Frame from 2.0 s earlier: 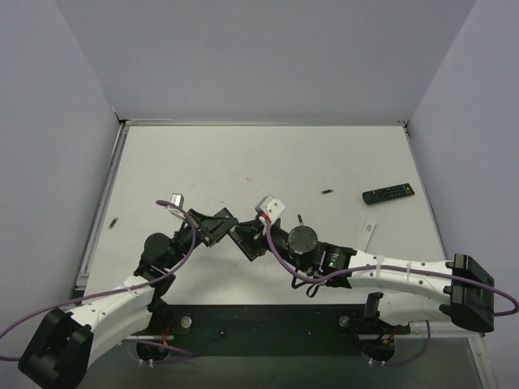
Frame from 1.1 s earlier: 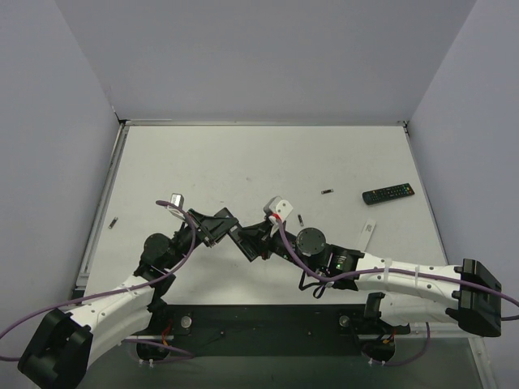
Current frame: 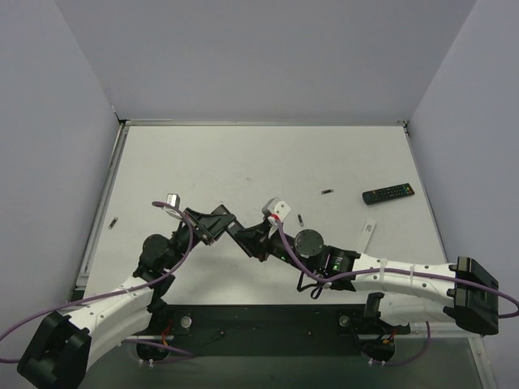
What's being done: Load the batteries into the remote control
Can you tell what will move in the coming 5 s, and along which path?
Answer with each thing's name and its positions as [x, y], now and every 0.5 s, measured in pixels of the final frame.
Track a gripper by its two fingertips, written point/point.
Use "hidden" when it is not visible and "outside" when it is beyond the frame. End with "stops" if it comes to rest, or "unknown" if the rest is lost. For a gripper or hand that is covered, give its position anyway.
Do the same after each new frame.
black remote with open battery compartment: [237, 232] [237, 232] [237, 232] [240, 234] [243, 237] [245, 238] [246, 240] [245, 240] [244, 239] [242, 237] [240, 237]
robot's left gripper: [234, 216]/[234, 214] [233, 216]/[233, 214] [234, 216]/[234, 215] [240, 218]/[240, 217] [246, 219]/[245, 218] [248, 223]/[248, 223] [249, 224]/[249, 224] [249, 224]/[249, 224] [249, 223]/[249, 222] [247, 220]/[247, 220] [244, 220]/[245, 219]
robot's right gripper: [236, 234]/[237, 234] [238, 238]/[241, 236] [237, 240]/[244, 231] [242, 239]/[252, 220] [262, 252]/[262, 233] [249, 252]/[247, 244] [244, 254]/[243, 249] [244, 252]/[243, 251] [242, 252]/[242, 251] [242, 250]/[241, 247] [238, 252]/[237, 246]

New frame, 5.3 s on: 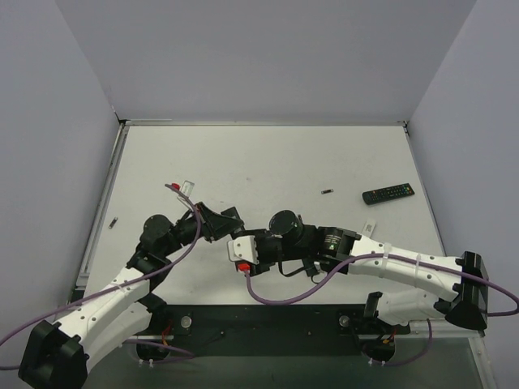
robot's left gripper: [242, 221]/[243, 221] [240, 233]/[242, 232] [241, 226]/[242, 226] [240, 220]/[241, 221] [240, 219]/[240, 220] [240, 218]/[240, 219] [239, 217]/[240, 218] [236, 217]/[236, 218] [233, 222]/[235, 221] stops
robot's right gripper: [238, 260]/[236, 246] [237, 250]/[238, 233] [247, 249]/[255, 234] [244, 241]/[254, 231] [240, 242]/[249, 235] [241, 244]/[248, 238] [240, 245]/[245, 241] [243, 243]/[253, 233] [244, 233]/[251, 228] [246, 241]/[251, 238] [242, 241]/[246, 239]

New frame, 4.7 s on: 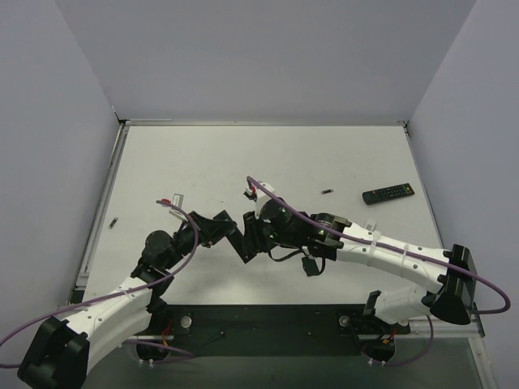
robot's right gripper: [243, 242]/[247, 239] [243, 239]/[246, 238] [241, 243]/[244, 242] [242, 244]/[243, 243] [239, 244]/[239, 243] [238, 242]/[238, 241] [237, 242]/[238, 241] [238, 244]/[238, 243] [238, 247]/[240, 244] [238, 252]/[247, 239] [250, 256]/[255, 236]

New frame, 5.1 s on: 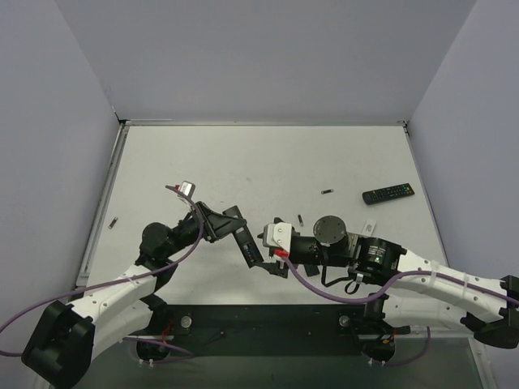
black remote with open battery compartment: [243, 237] [245, 238] [246, 241] [245, 241] [245, 241] [243, 240] [241, 227] [235, 239] [231, 247] stops
robot's left gripper: [245, 221]/[245, 220] [249, 222]/[249, 222] [250, 225]/[250, 225] [250, 225]/[250, 225] [250, 226]/[250, 226] [249, 224]/[249, 224] [245, 212]/[245, 212] [239, 222]/[241, 221] [229, 235]/[231, 234] stops
robot's right gripper: [253, 260]/[256, 239] [252, 257]/[250, 245] [245, 259]/[244, 252] [244, 256]/[243, 251] [242, 255]/[242, 253] [240, 253]/[240, 252] [242, 262]/[242, 261] [246, 269]/[245, 259] [279, 231]/[293, 219] [303, 228]/[311, 227] [298, 224]/[304, 224]

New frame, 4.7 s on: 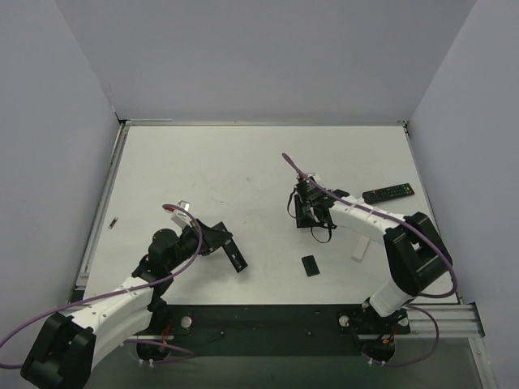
robot's left gripper: [229, 234]/[231, 233] [230, 234]/[232, 233] [230, 235]/[232, 234] [230, 229]/[231, 227] [230, 226]/[230, 225] stops
robot's right gripper: [301, 225]/[306, 224] [301, 223]/[302, 223] [288, 225]/[289, 225] [257, 244]/[257, 244] [251, 254]/[251, 254] [248, 256]/[248, 256] [247, 256]/[248, 255] [243, 255]/[248, 251] [254, 247]/[260, 237] [251, 256]/[255, 246] [249, 253]/[252, 244]

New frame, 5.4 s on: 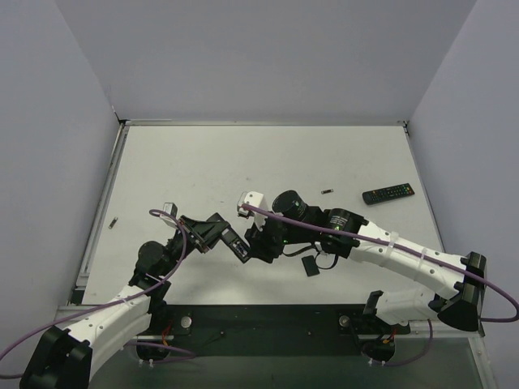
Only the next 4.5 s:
black remote with open battery compartment: [230, 237] [231, 240] [232, 243] [233, 245] [232, 244] [232, 244] [231, 245] [229, 247] stops
small dark battery: [240, 248] [241, 251] [241, 255] hidden hidden hidden [240, 257] [238, 259] stops
robot's left gripper: [229, 224]/[228, 222] [230, 226]/[229, 223] [233, 230]/[232, 227] [234, 230]/[233, 228] [233, 229]/[232, 227] [232, 230]/[232, 228] [229, 232]/[230, 230] [227, 235]/[229, 233] stops
robot's right gripper: [248, 252]/[251, 243] [253, 255]/[254, 244] [248, 264]/[246, 258] [243, 263]/[242, 259] [244, 261]/[243, 260] [241, 257]/[241, 257] [265, 247]/[274, 230] [303, 271]/[322, 265] [303, 275]/[320, 271] [304, 274]/[312, 272]

